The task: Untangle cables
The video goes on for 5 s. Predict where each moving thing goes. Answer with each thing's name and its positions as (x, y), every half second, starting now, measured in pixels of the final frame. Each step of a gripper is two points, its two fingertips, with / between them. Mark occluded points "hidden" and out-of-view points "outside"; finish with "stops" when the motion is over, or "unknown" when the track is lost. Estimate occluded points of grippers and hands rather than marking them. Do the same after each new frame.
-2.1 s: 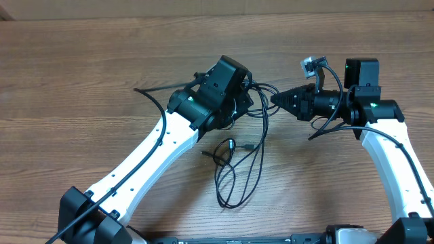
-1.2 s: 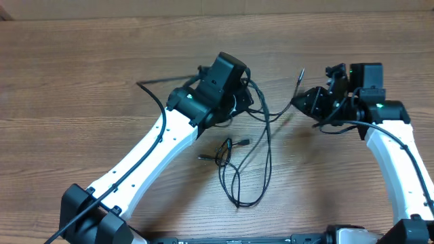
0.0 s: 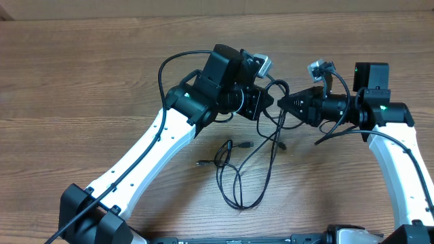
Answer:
black cable with silver plugs: (255, 144) (254, 142) (251, 139) (253, 132) (249, 131) (232, 130) (217, 128) stops
long black cable: (254, 146) (253, 145) (250, 141) (251, 134) (248, 133) (230, 132) (215, 130) stops
thin black cable: (251, 153) (251, 152) (248, 149) (250, 142) (247, 139) (233, 138) (221, 135) stops
robot's left gripper: (273, 101)/(273, 101) (264, 94)/(265, 94) (245, 87)/(245, 87) (262, 86)/(262, 86) (263, 73)/(263, 73) (197, 74)/(214, 81) (193, 119)/(221, 130) (193, 154)/(216, 164) (199, 152)/(217, 159) (208, 169)/(228, 166) (212, 167)/(224, 164)
robot's right gripper: (279, 103)/(281, 101) (280, 105)/(280, 105) (279, 106)/(280, 106) (278, 111)/(294, 109) (278, 113)/(295, 113) (276, 116)/(296, 117) (280, 132)/(303, 137) stops

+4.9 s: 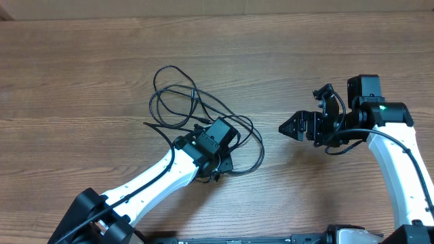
black cable with silver plugs: (216, 129) (218, 127) (219, 106) (222, 100) (225, 100) (227, 99) (230, 98) (232, 95) (236, 105) (243, 114) (243, 114)
long black cable: (213, 129) (214, 127) (215, 113) (219, 108) (221, 108) (223, 107) (225, 107) (229, 106) (233, 112) (240, 122) (240, 122)
thin black cable: (220, 134) (222, 133) (224, 114) (227, 110) (229, 109) (232, 108) (234, 107) (237, 106) (241, 114) (248, 129) (248, 129)
robot's left gripper: (213, 166)/(225, 163) (226, 159)/(226, 159) (254, 117)/(254, 117) (258, 111)/(258, 111) (267, 99)/(267, 99) (284, 101)/(284, 100) (286, 105)/(286, 105) (270, 102)/(270, 102) (243, 96)/(249, 90) (207, 115)/(219, 107) (150, 129)/(166, 125)
robot's right gripper: (282, 130)/(306, 135) (282, 131)/(306, 137) (282, 125)/(305, 134) (278, 100)/(291, 122) (279, 95)/(287, 125) (277, 102)/(280, 114) (279, 109)/(279, 109) (291, 105)/(291, 105) (296, 115)/(297, 116) (302, 130)/(328, 150) (270, 118)/(300, 118)

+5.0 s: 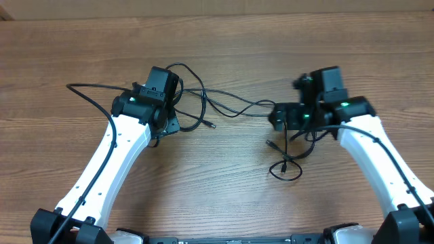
black cable with silver plugs: (243, 114) (243, 114) (243, 115) (244, 113) (258, 95) (311, 58) (403, 78) (414, 123) (413, 137) (403, 136) (389, 122)
long black cable: (240, 122) (240, 122) (240, 122) (241, 121) (245, 117) (252, 111) stops
thin black cable: (248, 129) (248, 129) (248, 129) (248, 128) (248, 123) (251, 119) stops
robot's left gripper: (150, 129)/(166, 125) (133, 124)/(157, 119) (130, 124)/(164, 119) stops
robot's right gripper: (270, 118)/(300, 118) (249, 113)/(275, 93) (251, 119)/(260, 99) (256, 118)/(256, 118) (280, 58)/(280, 58) outside outside outside outside outside (420, 78)/outside

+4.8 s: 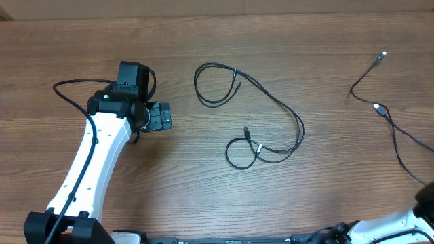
long black cable: (252, 111) (252, 111) (252, 111) (252, 111) (252, 111) (260, 105) (267, 97) (273, 114) (273, 114) (273, 114) (273, 102)
thin black cable: (251, 119) (251, 119) (251, 119) (251, 119) (251, 119) (260, 113) (269, 102) (275, 115) (275, 115) (275, 115) (275, 110)
robot's right gripper: outside (356, 66)/(385, 79) (312, 105)/(338, 110) (300, 124)/(315, 128) (298, 136)/(298, 136) (305, 118)/(305, 118) (318, 83)/(318, 83) (299, 86)/(313, 85) (292, 103)/(311, 100) (284, 133)/(292, 132) (288, 94)/(288, 94)

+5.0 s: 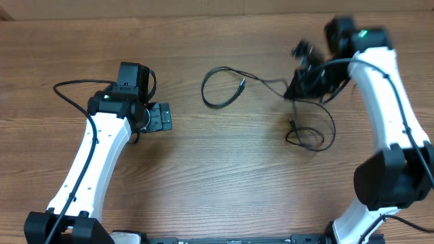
long black cable: (273, 102) (282, 53) (293, 62) (292, 41) (283, 54) (282, 61) (282, 58) (297, 61) (365, 55) (411, 43) (396, 37)
thin black cable: (275, 110) (266, 83) (269, 108) (270, 97) (267, 107) (266, 110) (266, 110) (262, 113) (245, 118) (235, 121) (235, 121)
robot's left gripper: (130, 125)/(165, 120) (131, 125)/(165, 120) (131, 125)/(165, 120) (131, 125)/(165, 120) (131, 125)/(165, 120) (139, 115)/(172, 109) (225, 99)/(249, 90) (241, 111)/(241, 111) (188, 127)/(189, 127) (171, 140)/(193, 119) (170, 141)/(193, 121)
robot's right gripper: (288, 94)/(288, 94) outside outside outside outside outside outside outside outside outside outside

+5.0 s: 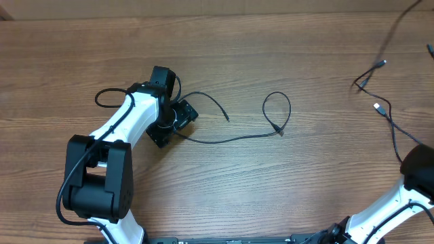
long black cable: (396, 37) (431, 54) (419, 66) (378, 72) stops
robot's right gripper: outside outside outside outside outside (330, 42)/(354, 61) (285, 82)/(312, 100) (263, 89)/(290, 109) (249, 110)/(276, 126) (252, 122)/(276, 140) (258, 122)/(264, 127)

